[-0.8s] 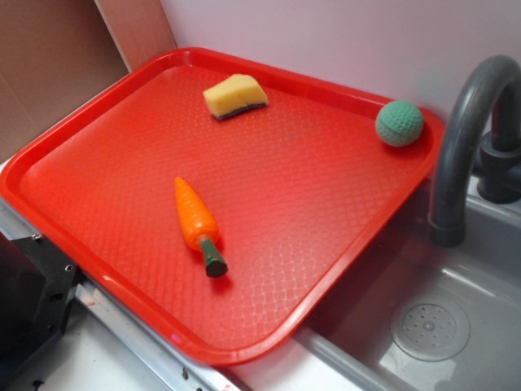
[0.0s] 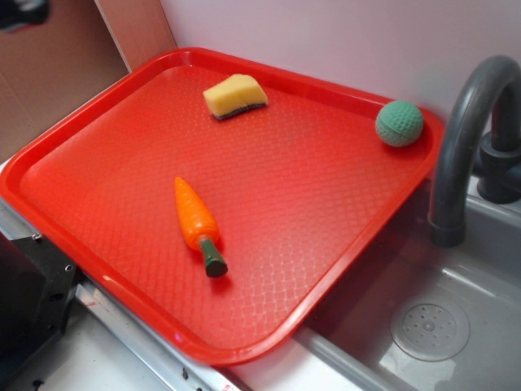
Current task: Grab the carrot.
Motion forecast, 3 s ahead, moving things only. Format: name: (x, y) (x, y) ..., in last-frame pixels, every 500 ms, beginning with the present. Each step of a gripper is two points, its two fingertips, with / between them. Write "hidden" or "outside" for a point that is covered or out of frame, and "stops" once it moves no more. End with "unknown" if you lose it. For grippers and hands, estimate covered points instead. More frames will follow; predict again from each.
orange toy carrot: (199, 226) (199, 226) (199, 226) (195, 219) (179, 183) (163, 148) (147, 112)
robot's right gripper: outside/(42, 30) (107, 116)/(184, 88) (152, 186)/(227, 175) (177, 232)/(246, 233) (193, 236)/(252, 239) (187, 239)/(234, 242) (130, 126)/(165, 127)

